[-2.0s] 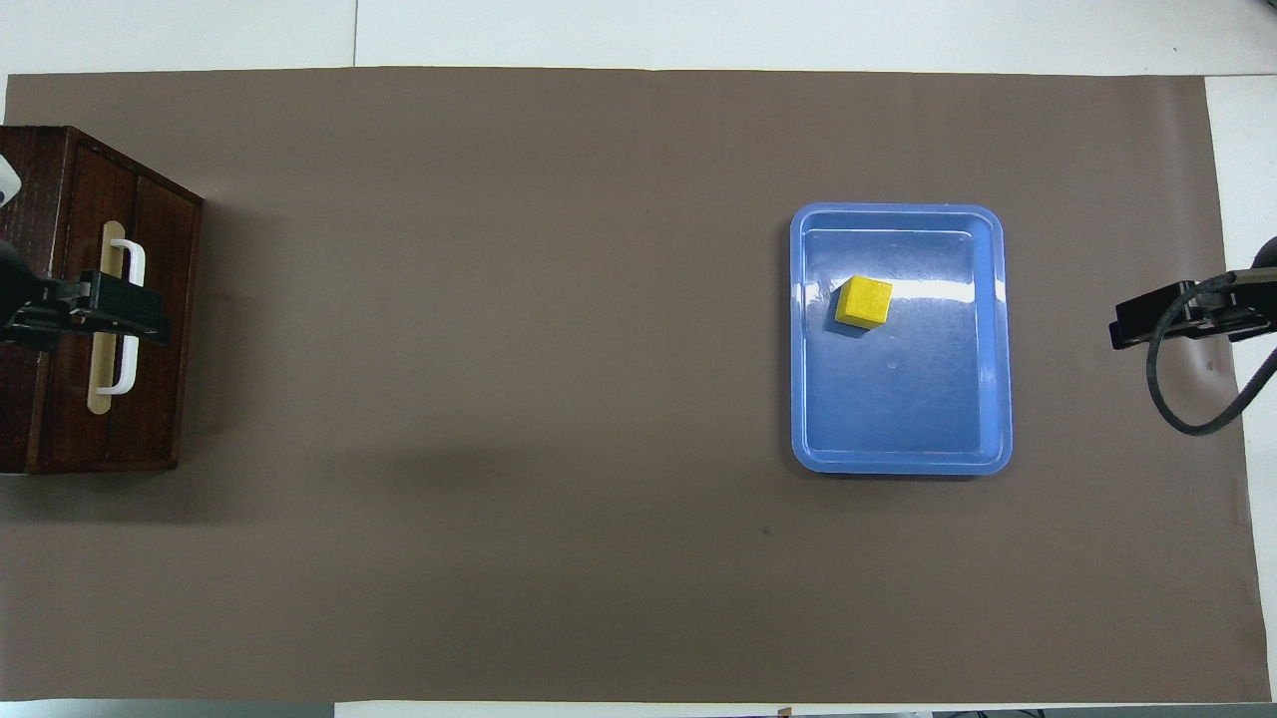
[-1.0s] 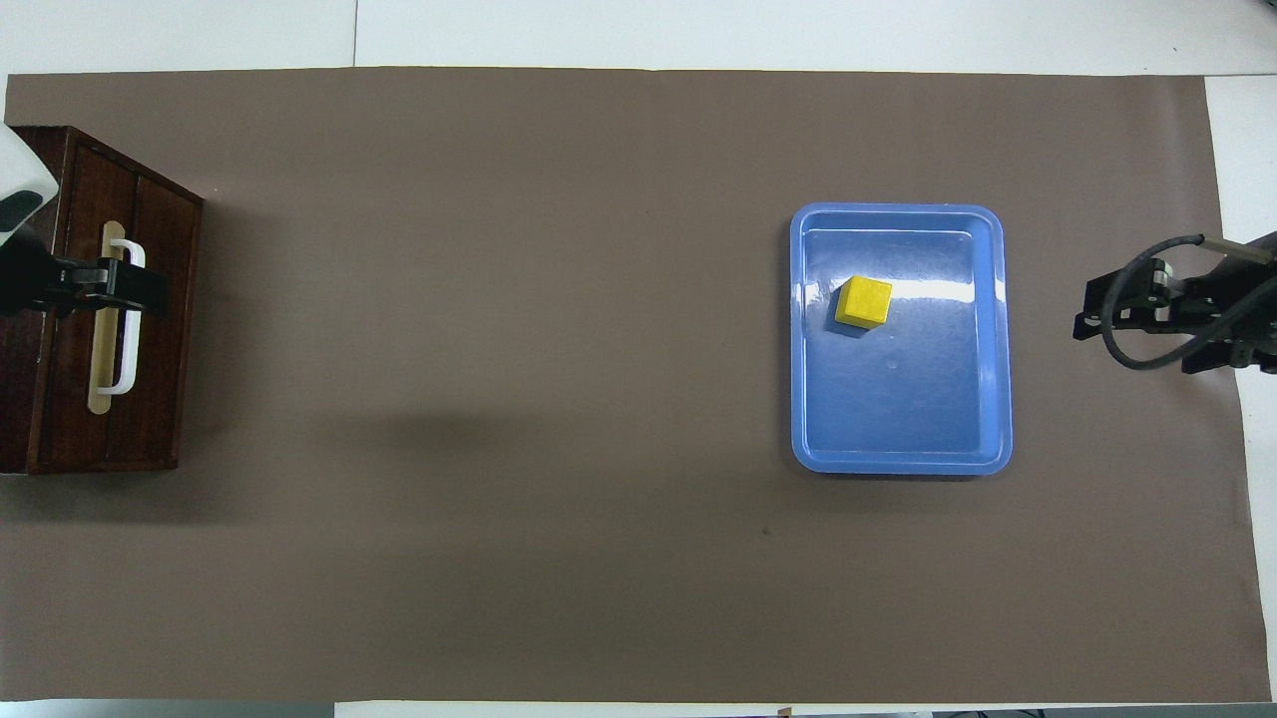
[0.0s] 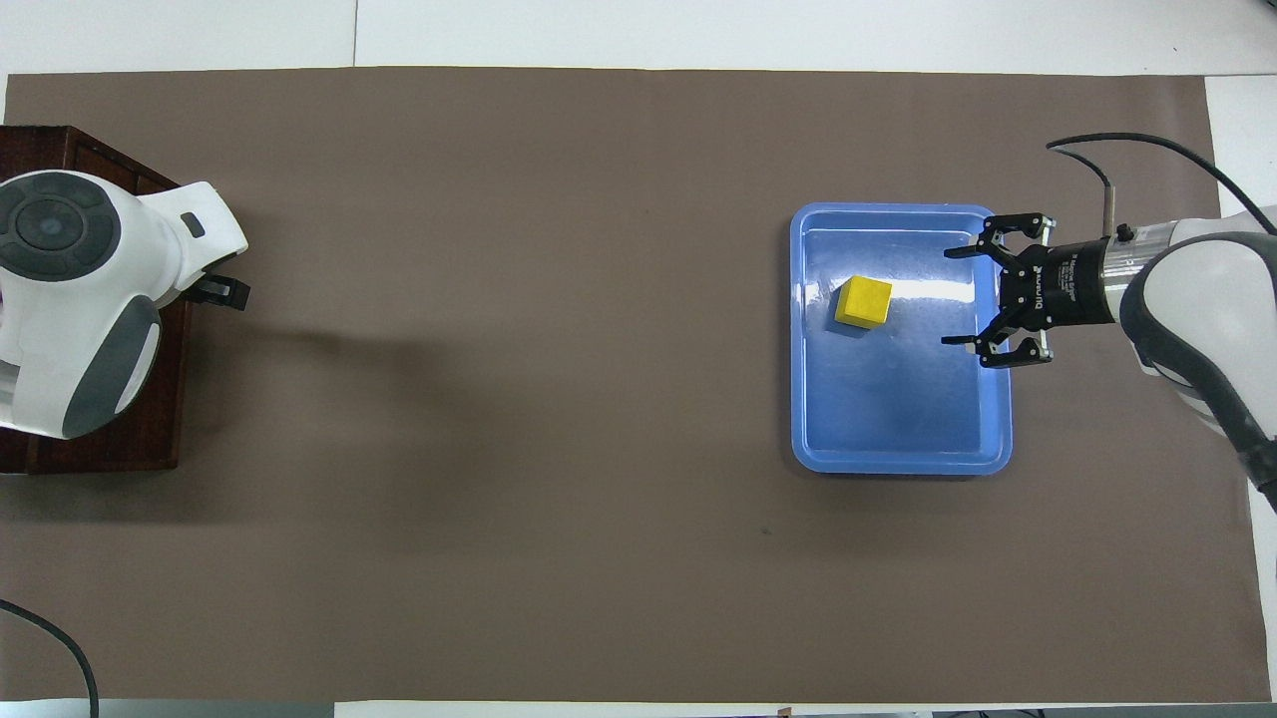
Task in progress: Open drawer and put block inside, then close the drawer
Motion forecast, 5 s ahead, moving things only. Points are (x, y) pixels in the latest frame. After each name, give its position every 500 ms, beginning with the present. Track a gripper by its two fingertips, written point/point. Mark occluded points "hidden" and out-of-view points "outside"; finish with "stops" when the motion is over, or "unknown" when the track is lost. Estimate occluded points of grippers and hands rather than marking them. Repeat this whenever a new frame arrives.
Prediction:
yellow block: (864, 303) (864, 303) (864, 303) (864, 303) (862, 306) (859, 307) (834, 297) (752, 282) (622, 325) (592, 342) (591, 345)
wooden drawer with white handle: (44, 311) (44, 311) (49, 311) (85, 309) (125, 309) (136, 309) stops
robot's left gripper: (217, 290)/(125, 267) (215, 306)/(125, 284) (211, 306)/(121, 285) (279, 302)/(192, 283) (326, 305)/(242, 287) (340, 293)/(251, 278) (416, 260)/(329, 291) (419, 230)/(374, 309) (468, 210)/(458, 302) (563, 256)/(562, 344) (564, 274)/(563, 361)
robot's right gripper: (944, 336)/(946, 257) (908, 344)/(912, 271) (877, 353)/(884, 283) (874, 352)/(882, 283) (872, 344)/(881, 281) (858, 330)/(865, 290) (840, 319)/(845, 278) (754, 303)/(757, 254) (616, 352)/(618, 302) (597, 369)/(598, 318) (597, 370)/(598, 320)

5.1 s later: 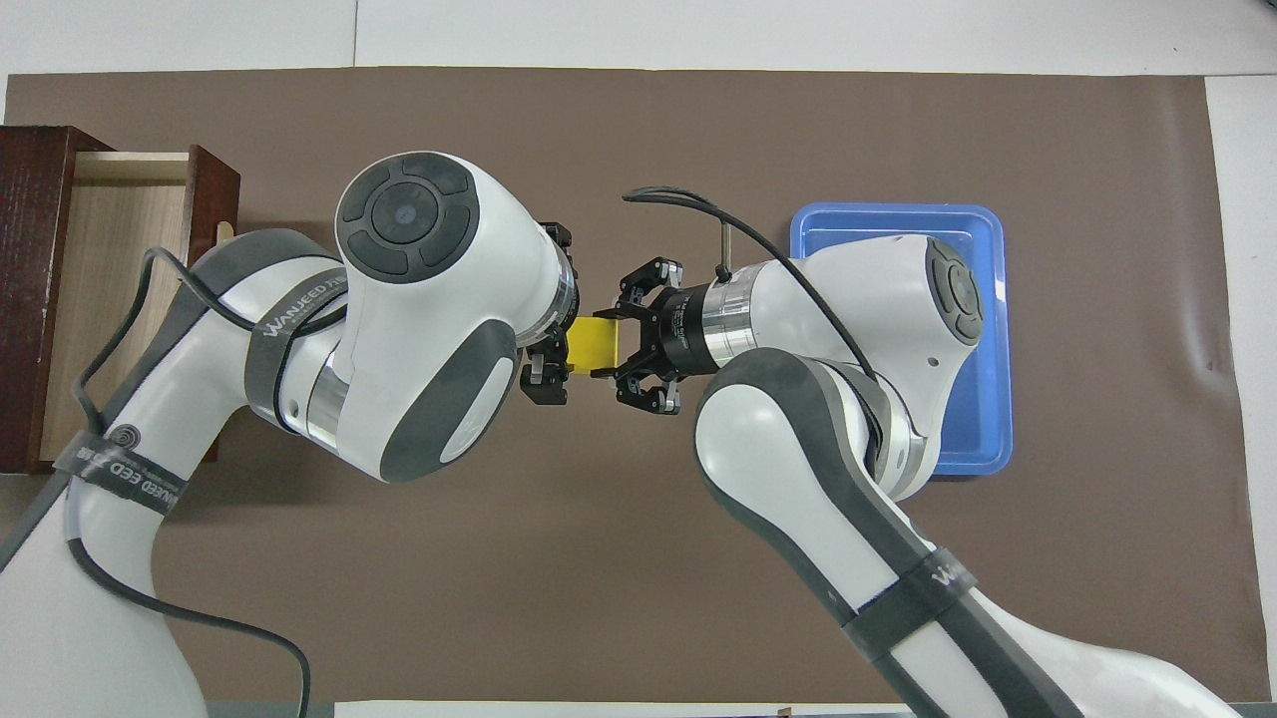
yellow block: (591, 345) (591, 344) (591, 343) (589, 341) (554, 329) (293, 288) (112, 284) (127, 308) (146, 325) stops
robot's left gripper: (564, 275)/(563, 362) (576, 290)/(572, 377) (578, 310)/(576, 368) (577, 314)/(575, 364) (551, 302)/(549, 353) (264, 253)/(256, 311) (88, 253)/(79, 307) (123, 284)/(116, 333) (121, 273)/(109, 355) (212, 247)/(207, 334) (190, 264)/(187, 346)
robot's right gripper: (597, 370)/(598, 320) (595, 368)/(597, 317) (595, 367)/(597, 317) (595, 367)/(596, 316) (600, 380)/(606, 296) (623, 370)/(628, 283) (817, 319)/(797, 228) (999, 333)/(925, 275) (1179, 317)/(1068, 310) (1216, 315)/(1102, 310) (1174, 313)/(1069, 300)

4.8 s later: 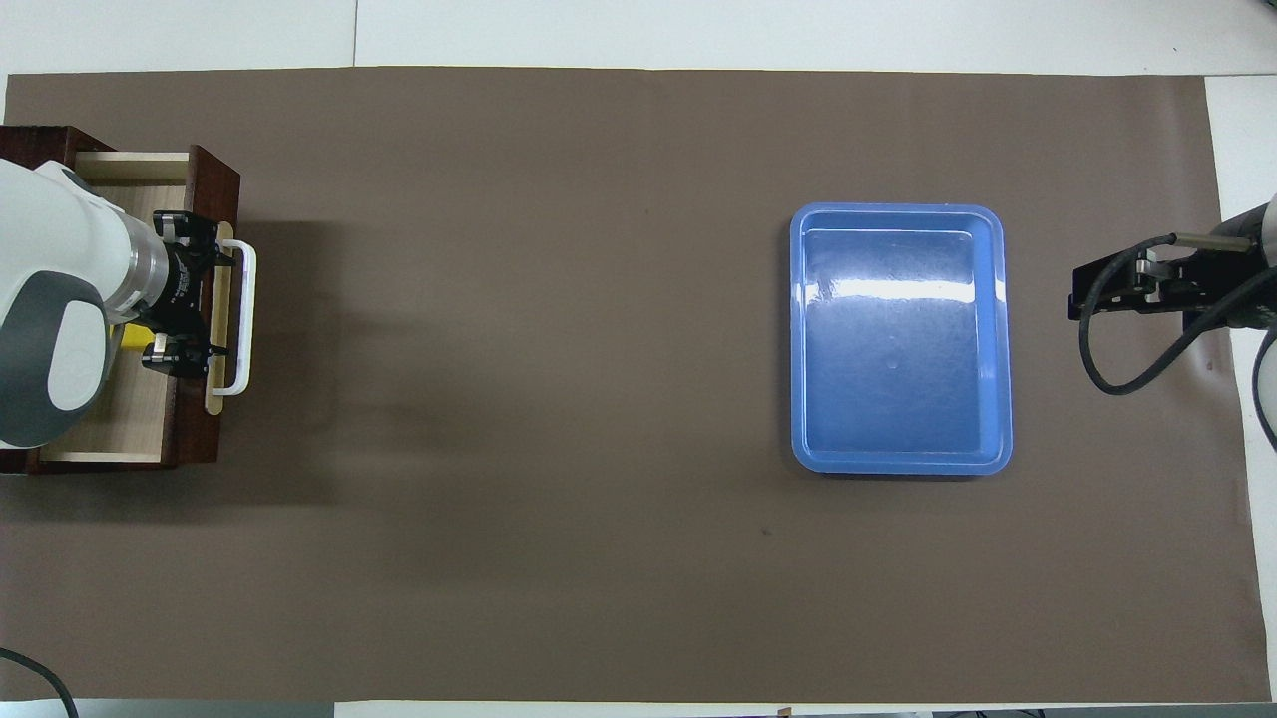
wooden drawer with white handle: (136, 309) (85, 309) (58, 311) (48, 311) stops
robot's left gripper: (221, 263)/(217, 345) (143, 265)/(139, 347) (103, 272)/(98, 355) (90, 275)/(84, 357) (90, 272)/(72, 355) (148, 276)/(70, 349) (221, 317)/(118, 344) (235, 317)/(130, 329) (236, 321)/(129, 330) (200, 328)/(92, 335) (185, 328)/(76, 337)

